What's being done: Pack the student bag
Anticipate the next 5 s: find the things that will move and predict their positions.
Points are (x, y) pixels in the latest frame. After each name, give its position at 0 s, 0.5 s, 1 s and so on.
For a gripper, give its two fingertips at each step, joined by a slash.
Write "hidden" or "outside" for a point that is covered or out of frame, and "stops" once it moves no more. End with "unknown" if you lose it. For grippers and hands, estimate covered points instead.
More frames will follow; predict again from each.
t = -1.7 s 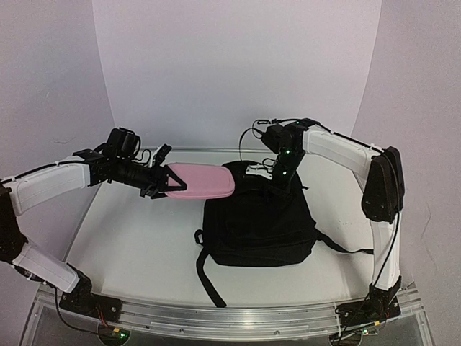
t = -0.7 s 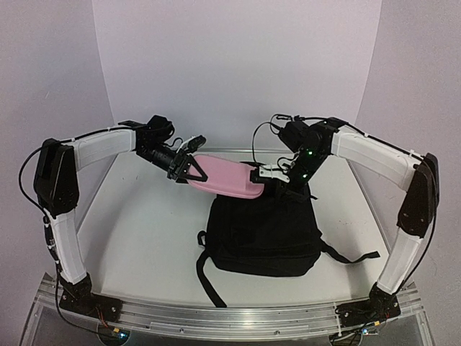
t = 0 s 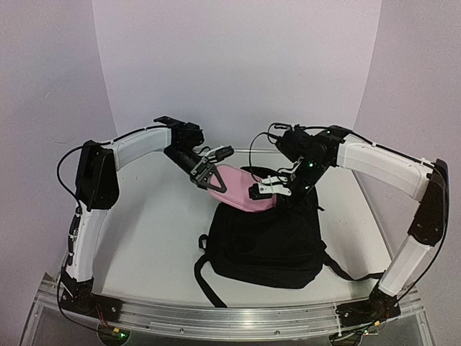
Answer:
pink pencil case: (243, 189) (254, 194) (261, 197) (260, 199) (258, 200) (252, 198) (249, 197) (251, 199) (249, 204) (234, 191) (217, 171)
left gripper: (225, 191)/(222, 192) (235, 199)/(231, 199) (241, 203)/(236, 203) (240, 204)/(236, 204) (238, 204)/(233, 204) (232, 201)/(228, 201) (230, 200)/(225, 200) (232, 203)/(228, 204) (232, 209)/(228, 210) (219, 196)/(215, 199) (204, 177)/(200, 181)
right gripper: (277, 208)/(281, 210) (278, 210)/(282, 212) (304, 184)/(308, 184) (303, 190)/(307, 191) (301, 194)/(307, 196) (303, 189)/(315, 194) (301, 199)/(314, 201) (286, 190)/(293, 192) (274, 187)/(278, 188) (279, 177)/(282, 178) (286, 164)/(290, 165)

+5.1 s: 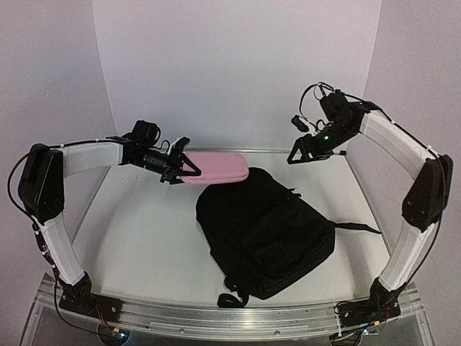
pink pencil case: (213, 167) (208, 168) (209, 168) (200, 174) (177, 170) (173, 179) (171, 188) (172, 192) stops
left gripper: (201, 173)/(197, 177) (198, 174)/(193, 178) (198, 174)/(193, 178) (191, 179)/(186, 184) (171, 175)/(166, 182) (174, 167)/(166, 175) (190, 163)/(181, 172) (249, 181)/(245, 183) (278, 197)/(274, 199) (278, 197)/(275, 198) (270, 199)/(267, 200)
right gripper: (287, 161)/(291, 163) (288, 194)/(292, 197) (289, 197)/(294, 200) (276, 199)/(280, 201) (266, 204)/(270, 206) (264, 201)/(268, 203) (268, 194)/(273, 196) (294, 177)/(299, 179) (292, 188)/(303, 190) (290, 190)/(299, 195) (291, 190)/(296, 194)

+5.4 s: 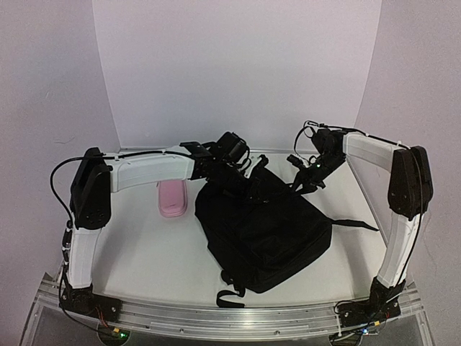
black backpack: (261, 227) (260, 227) (260, 227) (251, 228) (245, 227) (245, 226) (253, 221) (262, 216) (270, 210) (264, 206) (261, 205)
left gripper: (264, 200)/(261, 202) (243, 209)/(241, 211) (231, 222)/(228, 223) (230, 192)/(227, 193) (219, 195)/(213, 201) (214, 222)/(208, 228) (216, 227)/(211, 232) (218, 228)/(214, 232) (220, 226)/(217, 230) (217, 194)/(212, 198) (225, 197)/(221, 202)
right gripper: (291, 191)/(295, 193) (290, 190)/(294, 193) (291, 190)/(295, 192) (279, 223)/(283, 225) (290, 185)/(293, 187) (299, 203)/(304, 206) (307, 207)/(311, 210) (314, 207)/(318, 209) (319, 208)/(323, 210) (294, 220)/(298, 223) (296, 225)/(301, 228)

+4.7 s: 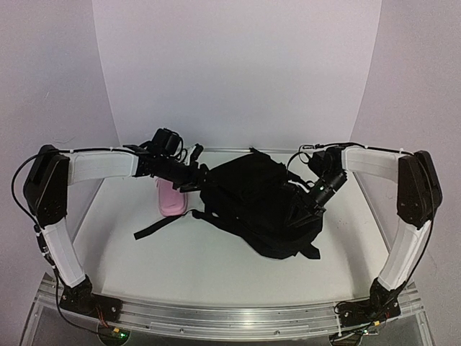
left gripper: (216, 183)/(211, 187) (230, 203)/(225, 209) (235, 203)/(230, 208) (239, 210)/(235, 216) (251, 232)/(247, 236) (277, 254)/(273, 256) (258, 247)/(254, 249) (255, 242)/(252, 245) (252, 237)/(249, 240) (242, 227)/(239, 231) (226, 215)/(223, 218)
right gripper: (285, 224)/(290, 227) (302, 226)/(307, 228) (300, 239)/(305, 241) (297, 241)/(302, 243) (290, 243)/(295, 245) (283, 235)/(289, 238) (279, 214)/(287, 218) (268, 221)/(274, 225) (257, 228)/(262, 232) (249, 221)/(253, 224) (243, 205)/(247, 208)

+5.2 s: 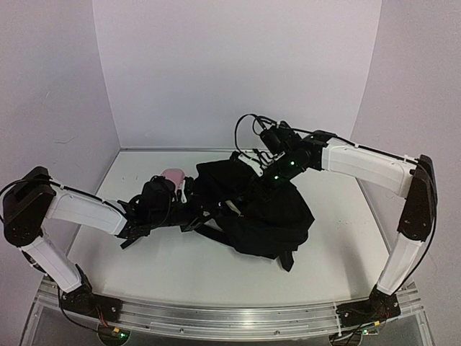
pink pencil case: (170, 192) (170, 192) (165, 190) (164, 190) (164, 190) (164, 190) (164, 190) (164, 190) (167, 190) (172, 189) (173, 169)
left gripper: (220, 210)/(217, 213) (218, 207)/(215, 210) (218, 219)/(214, 223) (216, 225)/(212, 229) (213, 228)/(209, 232) (213, 228)/(208, 232) (193, 212)/(184, 221) (166, 191)/(151, 205) (157, 183)/(143, 196) (164, 186)/(156, 193) (165, 171)/(161, 174)
right gripper: (241, 198)/(244, 201) (241, 195)/(244, 197) (252, 207)/(260, 210) (229, 220)/(237, 224) (220, 221)/(226, 224) (229, 208)/(234, 210) (233, 203)/(237, 206) (233, 203)/(237, 206) (233, 201)/(238, 204) (234, 197)/(241, 200) (237, 173)/(244, 177)

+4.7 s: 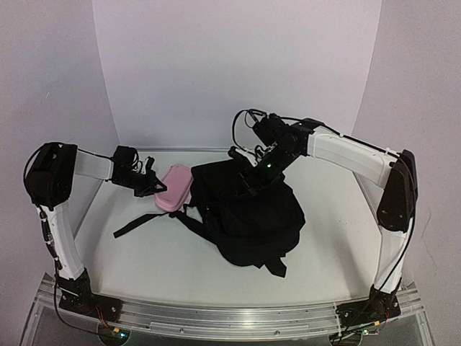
pink pencil case: (174, 188) (178, 161) (219, 183) (228, 176) (226, 171) (186, 173) (180, 188) (185, 206) (190, 223) (194, 222) (194, 223)
left gripper: (167, 188)/(163, 192) (169, 163)/(164, 166) (202, 184)/(197, 187) (203, 186)/(198, 189) (200, 184)/(196, 188) (166, 188)/(162, 193) (161, 201)/(157, 204) (166, 215)/(162, 215) (170, 229)/(166, 226) stops
right gripper: (235, 195)/(242, 197) (238, 160)/(245, 165) (238, 164)/(243, 167) (247, 158)/(252, 161) (244, 151)/(249, 154) (238, 175)/(245, 180) (231, 188)/(238, 192) (225, 195)/(231, 199) (219, 203)/(224, 206) (222, 196)/(227, 199) (223, 195)/(228, 197)

